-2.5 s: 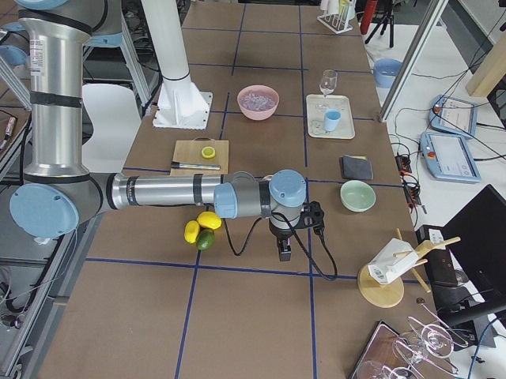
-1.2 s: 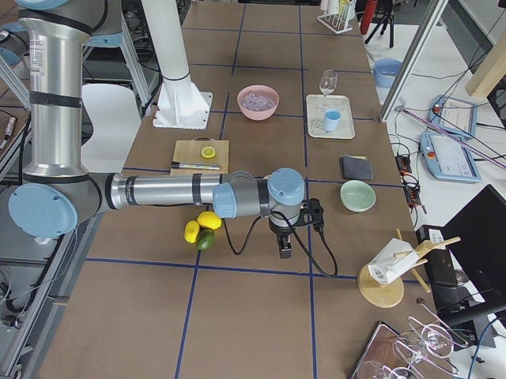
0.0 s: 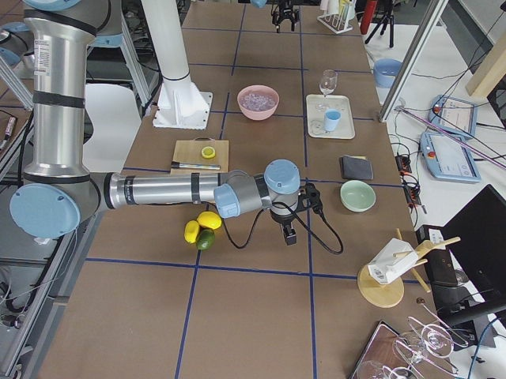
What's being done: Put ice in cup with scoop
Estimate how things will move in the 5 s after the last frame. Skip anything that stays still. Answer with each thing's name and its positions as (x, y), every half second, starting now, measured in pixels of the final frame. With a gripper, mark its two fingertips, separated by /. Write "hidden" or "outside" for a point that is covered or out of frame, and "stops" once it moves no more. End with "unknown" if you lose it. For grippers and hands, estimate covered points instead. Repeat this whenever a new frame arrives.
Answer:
metal scoop: hidden hidden hidden hidden (274, 186) (274, 186) (274, 186) (274, 186) (274, 186) (275, 183) (274, 170)
robot's left gripper: (291, 36)/(277, 38) (284, 58)/(268, 57) (279, 74)/(262, 74) (272, 84)/(256, 83) (271, 89)/(255, 89) stops
robot's right gripper: (280, 213)/(288, 237) (282, 203)/(288, 228) (280, 196)/(286, 221) (275, 178)/(279, 202) (266, 163)/(267, 185) (259, 155)/(259, 175) (254, 159)/(251, 177) (252, 166)/(248, 182) (251, 174)/(248, 189) (251, 180)/(250, 188) (251, 173)/(251, 176)

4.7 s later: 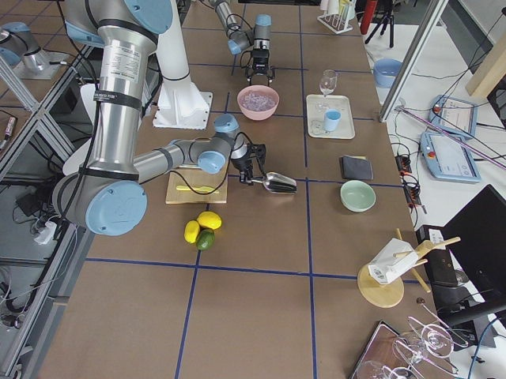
metal scoop: (275, 182) (273, 164) (267, 144) (261, 123) (256, 110) (255, 105) (253, 99) stops
robot's right gripper: (252, 181)/(251, 185) (249, 166)/(249, 170) (242, 144)/(242, 148) (235, 133)/(237, 137) (239, 111)/(242, 114) (241, 98)/(244, 100) (241, 100)/(245, 101) (241, 96)/(246, 97) (243, 92)/(247, 93) stops

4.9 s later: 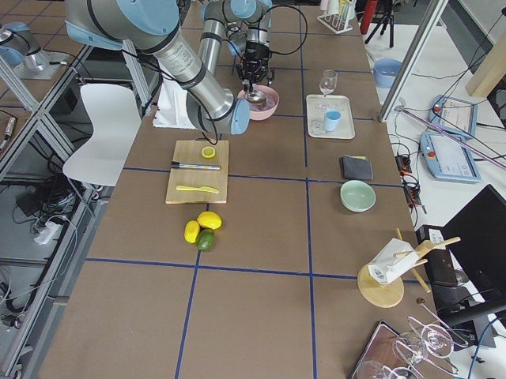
clear ice cubes: (258, 102) (258, 102) (259, 102) (260, 101) (261, 101) (262, 100) (263, 99) (264, 98) (265, 97) stops
robot's right gripper: (245, 92)/(250, 93) (244, 92)/(248, 93) (244, 96)/(248, 96) (245, 103)/(249, 104) (246, 112)/(250, 113) (246, 116)/(251, 117) (246, 121)/(250, 122) (247, 123)/(251, 124) (249, 121)/(253, 122) (250, 118)/(254, 119) (249, 115)/(254, 116)

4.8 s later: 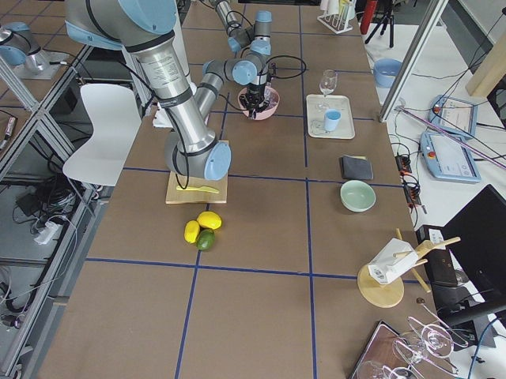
metal scoop: (262, 98) (262, 95) (263, 92) (265, 90) (270, 90) (275, 91) (285, 95) (295, 101) (305, 105) (311, 106) (315, 109)
clear ice cubes: (264, 95) (265, 92) (265, 88) (267, 86) (273, 86) (279, 87) (289, 92) (301, 98) (310, 103) (316, 104) (319, 107)
robot's left gripper: (270, 86)/(253, 85) (270, 85)/(253, 84) (270, 84)/(253, 84) (270, 83)/(253, 83) (270, 81)/(252, 80) (276, 74)/(259, 73) (282, 67)/(265, 67) (294, 56)/(277, 56) (297, 48)/(282, 48) (305, 35)/(290, 37) (307, 24)/(294, 28)
robot's right gripper: (250, 117)/(254, 118) (249, 111)/(253, 112) (250, 110)/(254, 111) (250, 111)/(255, 112) (252, 112)/(257, 113) (258, 108)/(261, 110) (266, 115)/(269, 118) (275, 117)/(277, 119) (282, 116)/(285, 118) (288, 117)/(290, 120) (291, 117)/(294, 120)

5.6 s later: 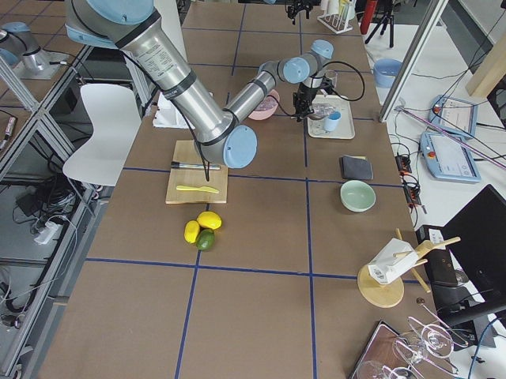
metal scoop: (319, 111) (318, 111) (318, 110) (317, 109) (317, 107) (317, 107) (317, 107) (317, 109) (317, 116) (316, 122) (311, 134)
clear ice cubes: (323, 110) (324, 109) (324, 109) (325, 109) (326, 109) (328, 111) (330, 114) stops
robot's left gripper: (306, 20)/(293, 25) (304, 20)/(292, 25) (303, 18)/(291, 24) (302, 18)/(290, 24) (302, 18)/(290, 24) (301, 18)/(289, 24) (301, 18)/(289, 24) (301, 18)/(289, 23) (301, 15)/(290, 21) (301, 5)/(293, 13) (296, 1)/(292, 8)
robot's right gripper: (296, 118)/(298, 121) (295, 117)/(298, 120) (297, 114)/(299, 117) (299, 110)/(302, 113) (298, 109)/(301, 111) (299, 106)/(302, 108) (299, 106)/(302, 109) (300, 106)/(303, 109) (298, 107)/(301, 110) (295, 119)/(298, 122) (284, 142)/(286, 145)

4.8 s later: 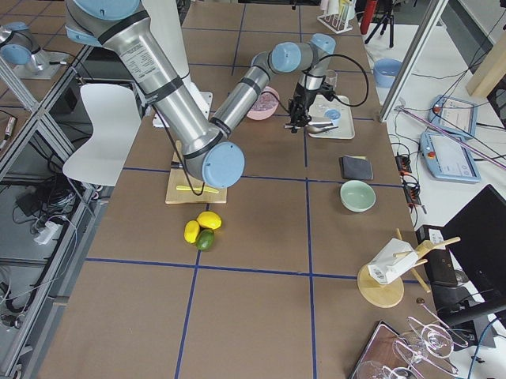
metal scoop: (316, 126) (303, 146) (290, 165) (282, 176) (278, 180) (276, 182) stops
robot's left gripper: (298, 2)/(292, 10) (293, 1)/(291, 8) (290, 1)/(289, 8) (291, 1)/(289, 7) (291, 1)/(289, 7) (291, 1)/(289, 7) (291, 1)/(290, 7) (291, 0)/(289, 7) (291, 0)/(289, 7) outside/(289, 2) outside/(285, 1)
robot's right gripper: (290, 131)/(292, 134) (276, 156)/(277, 159) (262, 172)/(262, 176) (252, 177)/(252, 181) (250, 181)/(249, 185) (249, 182)/(249, 186) (249, 183)/(248, 187) (248, 181)/(248, 188) (251, 165)/(250, 181) (265, 163)/(262, 181) (280, 197)/(278, 220)

